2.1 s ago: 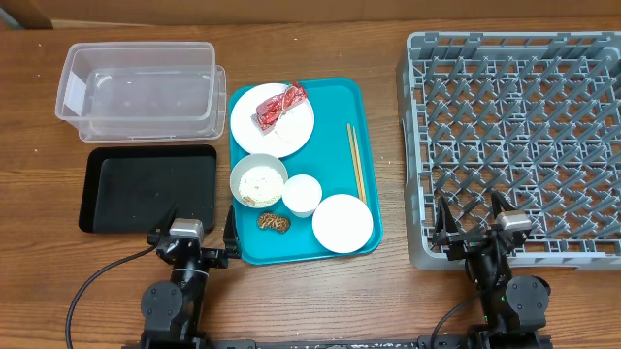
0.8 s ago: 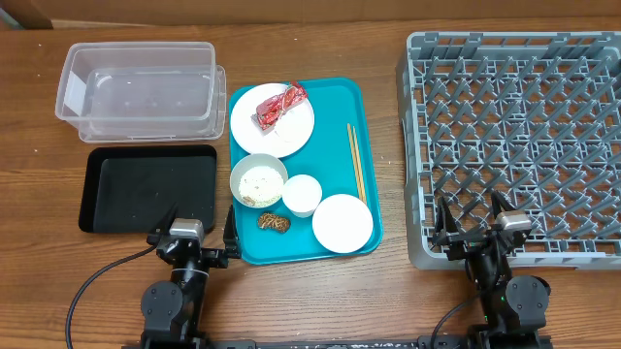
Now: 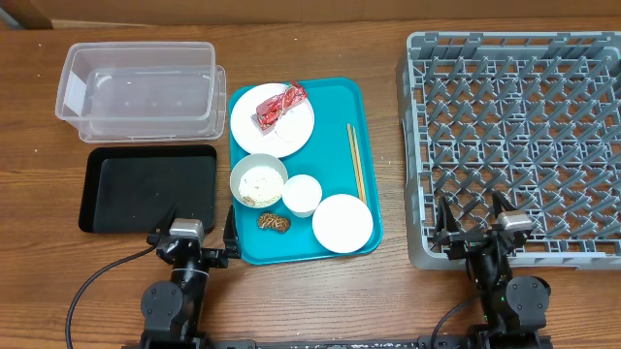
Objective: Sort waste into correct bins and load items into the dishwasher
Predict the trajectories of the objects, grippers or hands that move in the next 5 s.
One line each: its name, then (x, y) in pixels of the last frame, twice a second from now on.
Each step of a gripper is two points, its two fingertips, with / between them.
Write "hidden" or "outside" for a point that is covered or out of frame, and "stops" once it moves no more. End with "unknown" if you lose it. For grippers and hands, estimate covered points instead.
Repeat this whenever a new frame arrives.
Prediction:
red wrapper: (280, 105) (280, 105) (280, 105) (280, 105) (280, 105) (281, 105) (275, 91) (240, 50) (190, 68) hidden (186, 99)
robot's left gripper: (180, 204)/(231, 207) (179, 208)/(229, 208) (178, 176)/(231, 174) (204, 134)/(252, 131) (245, 96)/(287, 104) (260, 116)/(279, 120) (267, 120)/(267, 120) (216, 60)/(216, 60) (160, 78)/(197, 75) (240, 81)/(286, 89) (269, 125)/(303, 131)
robot's right gripper: (443, 197)/(493, 193) (452, 193)/(502, 192) (452, 172)/(505, 176) (446, 163)/(498, 169) stops

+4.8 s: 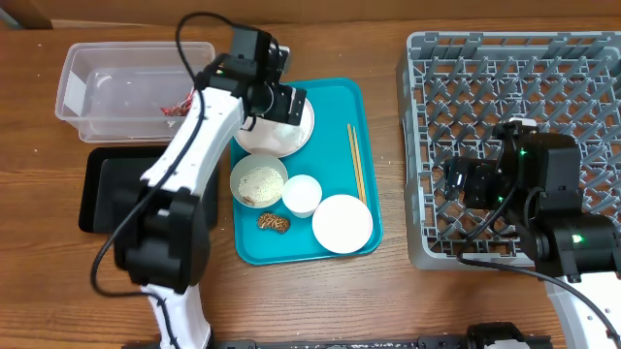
crumpled white napkin: (286, 130) hidden hidden hidden hidden hidden hidden (196, 107) stops
white cup: (302, 195) (302, 195) (302, 195) (302, 195) (302, 195) (302, 195) (302, 195) (302, 195) (302, 195) (303, 193) (317, 171)
robot's left gripper: (259, 101)/(301, 109) (292, 136)/(293, 136) (237, 74)/(238, 74) (166, 73)/(187, 71) (156, 86)/(195, 81) (174, 136)/(224, 128) (217, 155)/(272, 156) (238, 174)/(291, 177) (274, 169)/(308, 173) (290, 181)/(298, 182) (293, 163)/(293, 163)
robot's right gripper: (447, 165)/(499, 171) (447, 165)/(499, 171) (447, 165)/(499, 171) (447, 165)/(499, 171) (447, 165)/(499, 171) (447, 168)/(499, 175) (474, 169)/(525, 187) stops

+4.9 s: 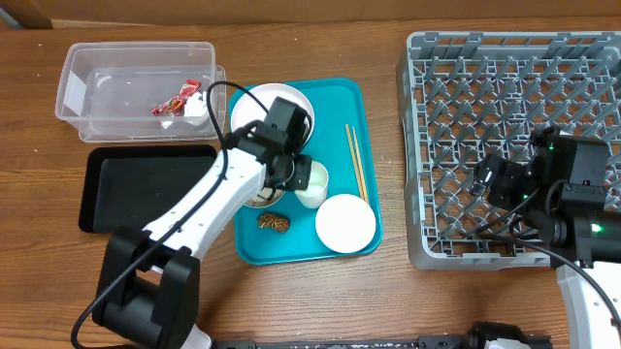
white cup: (310, 184) (341, 119) (362, 124) (381, 126) (397, 125) (405, 124) (409, 126) (426, 132) (495, 152) (564, 173) (602, 188)
robot's left gripper: (294, 177)/(294, 177) (324, 114)/(324, 114) (355, 116)/(355, 116) (368, 117)/(368, 117) (382, 118)/(382, 118) (389, 117)/(389, 117) (396, 121)/(396, 121) (371, 136)/(387, 131) (238, 145)/(266, 137) (226, 140)/(257, 133) (226, 140)/(257, 133)
robot's right gripper: (477, 169)/(527, 189) (473, 136)/(519, 155) (408, 161)/(427, 138) (410, 165)/(415, 133) (410, 161)/(416, 126) (412, 155)/(417, 121) (413, 148)/(417, 125) (412, 148)/(417, 131) (498, 108)/(528, 119) (609, 148)/outside (601, 176)/outside

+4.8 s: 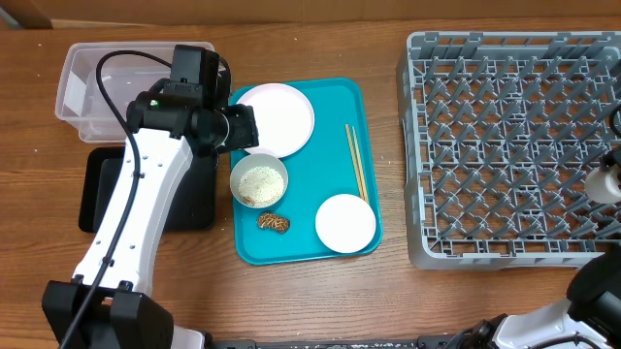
white cup: (605, 185) (598, 192) (590, 198) (587, 201) (588, 200) (589, 199) (590, 199) (590, 199) (590, 199) (590, 199) hidden
small pinkish-white bowl: (345, 223) (345, 223) (345, 223) (345, 223) (345, 223) (344, 226) (343, 231) (368, 149) (562, 35) hidden hidden
robot's right gripper: (607, 172)/outside (582, 177)/(611, 215) (563, 156)/(591, 200) (390, 158)/(435, 157) (362, 222)/(396, 217) (360, 234)/(387, 230) (369, 237)/(372, 236) (383, 165)/(383, 165) outside outside outside

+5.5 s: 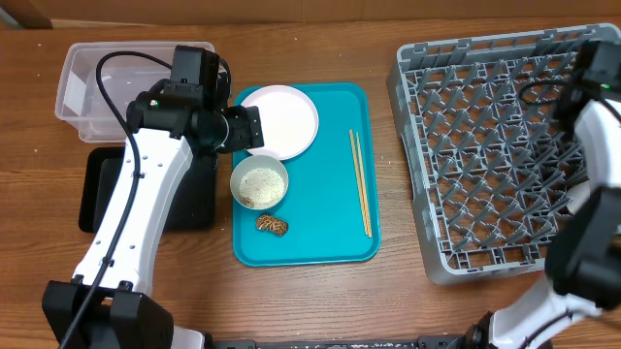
wooden chopstick: (359, 182) (359, 182) (359, 182) (359, 182) (357, 182) (352, 181) (349, 180) (363, 172) (413, 150) hidden hidden
robot's left gripper: (219, 143)/(261, 134) (216, 144)/(264, 133) (184, 157)/(232, 139) (167, 163)/(213, 141) stops
robot's right gripper: (585, 111)/(619, 132) (422, 117)/(459, 126) (346, 184)/(379, 182) (338, 196)/(365, 193) (336, 198)/(363, 196) (339, 190)/(355, 190) (349, 190)/(354, 191) (359, 194)/(359, 194) (426, 145)/(427, 145) (436, 169)/(442, 169) (408, 146)/(429, 145)

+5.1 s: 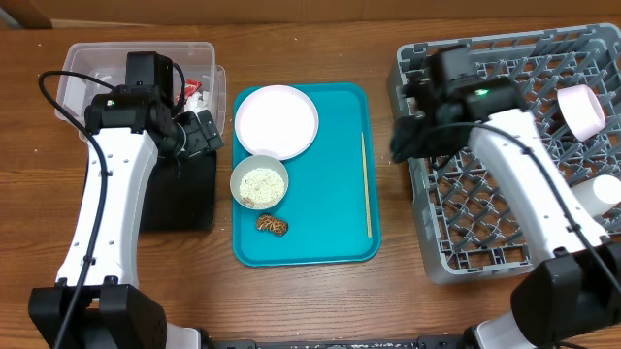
wooden chopstick: (366, 185) (366, 185) (365, 188) (364, 192) (443, 128) (441, 167) hidden hidden hidden hidden hidden
large white plate: (277, 122) (277, 122) (277, 122) (277, 122) (277, 122) (277, 122) (277, 122) (277, 122) (277, 122) (307, 131) (325, 137)
grey bowl of rice: (259, 182) (259, 182) (259, 182) (259, 182) (259, 182) (259, 182) (259, 182) (259, 182) (259, 182) (259, 190) (259, 195)
robot's right gripper: (390, 150)/(412, 148) (348, 189)/(369, 187) (357, 194)/(365, 193) (366, 199)/(367, 198) (446, 146)/(446, 146) (442, 167)/(451, 167) (414, 140)/(435, 140) (315, 129)/(342, 124) (310, 132)/(335, 133) (336, 138)/(336, 138) (396, 98)/(396, 98)

